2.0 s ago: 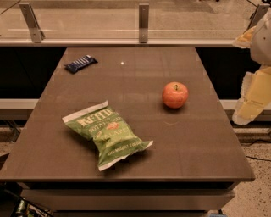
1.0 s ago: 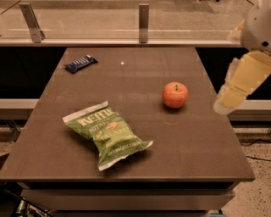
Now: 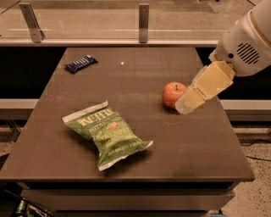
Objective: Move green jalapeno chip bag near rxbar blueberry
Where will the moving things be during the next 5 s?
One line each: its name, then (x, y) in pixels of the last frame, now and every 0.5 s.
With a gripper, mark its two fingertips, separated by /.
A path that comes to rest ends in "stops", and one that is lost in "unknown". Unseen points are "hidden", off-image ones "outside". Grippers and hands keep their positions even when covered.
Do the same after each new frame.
robot gripper with yellow fingers: (181, 110)/(209, 58) (168, 113)/(196, 73) (160, 114)/(186, 79) (153, 118)/(179, 83) (141, 129)/(168, 92) (126, 141)/(154, 100) (108, 151)/(138, 108) (98, 157)/(128, 112) (94, 160)/(124, 114) (91, 163)/(121, 117) (99, 156)/(117, 124)

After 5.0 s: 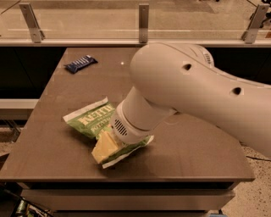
green jalapeno chip bag: (108, 131) (102, 133) (100, 134) (100, 131) (100, 122) (105, 106) (110, 91) (112, 76) (112, 66) (113, 55) (114, 48)
robot gripper with yellow fingers: (99, 156)/(117, 124) (104, 152)/(114, 132) (105, 150)/(113, 135) (106, 147)/(113, 132) (105, 138)/(113, 123) (112, 122)/(119, 108) (118, 106)/(124, 93) (121, 92)/(127, 79) (121, 80)/(127, 68) (121, 69)/(127, 57) (122, 61)/(128, 50)

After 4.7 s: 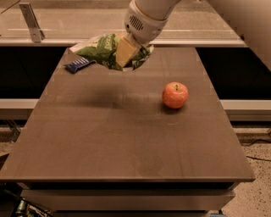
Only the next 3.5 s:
green jalapeno chip bag: (113, 52) (115, 46) (116, 48) (116, 53) (114, 59) (112, 63) stops
robot gripper with yellow fingers: (122, 65)/(127, 53) (122, 59)/(128, 49) (122, 60)/(127, 50) (121, 64)/(126, 55) (118, 70)/(124, 61) (116, 74)/(122, 65) stops

